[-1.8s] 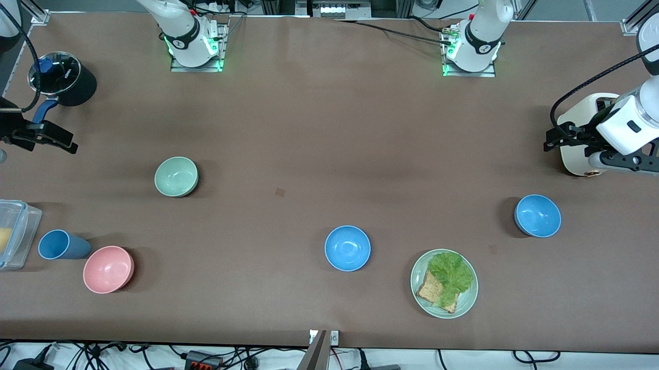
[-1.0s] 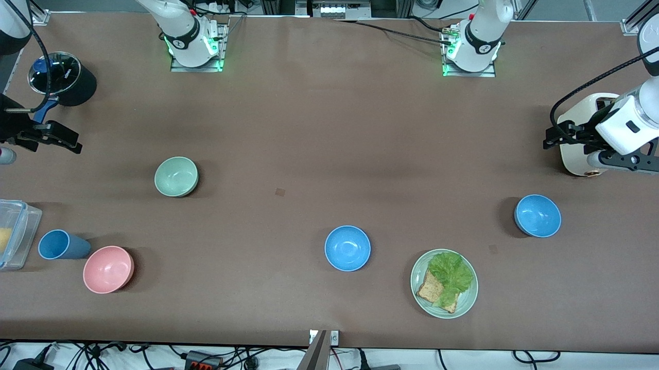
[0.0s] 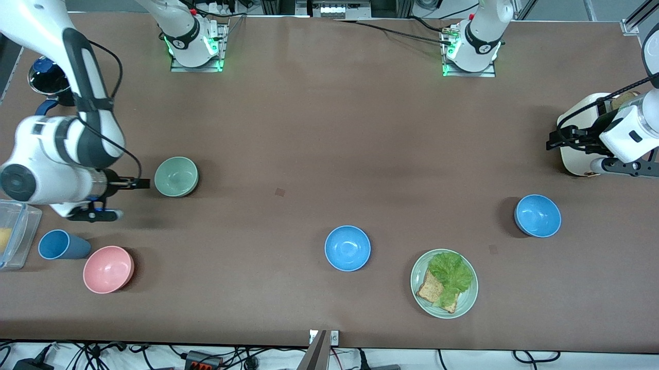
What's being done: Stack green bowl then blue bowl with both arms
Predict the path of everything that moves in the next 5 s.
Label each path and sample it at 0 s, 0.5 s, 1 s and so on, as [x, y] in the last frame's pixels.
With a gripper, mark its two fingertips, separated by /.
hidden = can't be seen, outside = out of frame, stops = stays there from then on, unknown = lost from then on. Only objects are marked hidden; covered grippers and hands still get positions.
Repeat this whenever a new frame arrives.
green bowl: [176, 177] [176, 177] [176, 177] [218, 172] [283, 163] [321, 155] stops
robot's left gripper: [549, 147]/[584, 150] [549, 147]/[585, 150] [550, 147]/[586, 150] [552, 148]/[588, 151] [574, 188]/[607, 187] [557, 206]/[586, 205] [549, 207]/[577, 206] [543, 210]/[571, 210] [544, 215]/[570, 215] [551, 218]/[566, 217] [556, 219]/[557, 219]
robot's right gripper: [117, 182]/[147, 183] [141, 180]/[168, 180] [156, 175]/[167, 175] [188, 178]/[190, 177] [270, 160]/[272, 160] [301, 155]/[303, 155] [282, 157]/[302, 157] [189, 178]/[222, 183] [120, 184]/[154, 193] [44, 176]/[81, 182] [24, 164]/[64, 167]

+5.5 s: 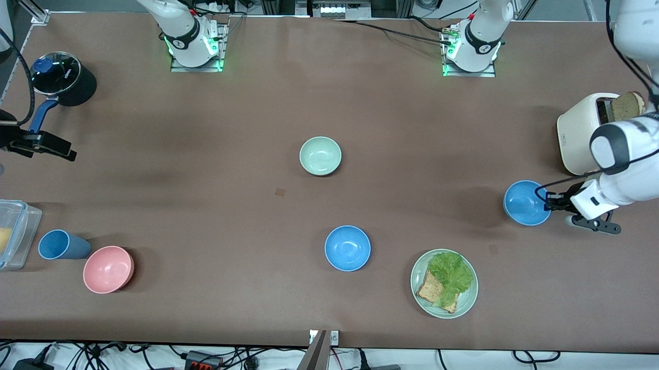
blue bowl: [527, 202] [509, 181] [456, 162] [380, 152] [327, 150] [322, 152] stops
robot's left gripper: [546, 208]/[547, 209] [530, 185]/[532, 185] [474, 159]/[476, 159] [399, 147]/[401, 147] [344, 143]/[345, 143] [341, 148]/[342, 147] [335, 144]/[339, 143] [347, 156]/[356, 152] [378, 166]/[391, 162] [431, 178]/[456, 177] [521, 183]/[559, 184]

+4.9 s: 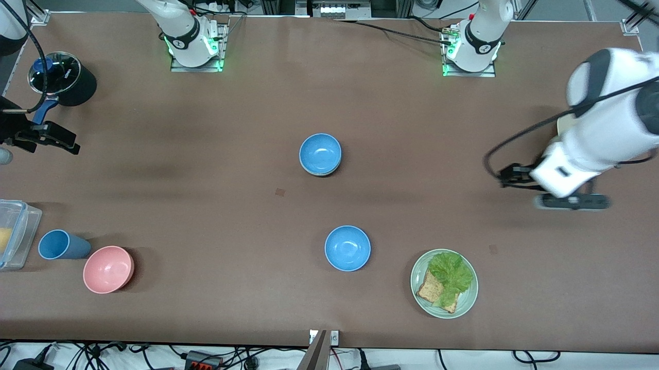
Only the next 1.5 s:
robot's left gripper: [503, 184]/[540, 185] [536, 154]/[576, 154] [522, 150]/[559, 151] [521, 148]/[557, 149]

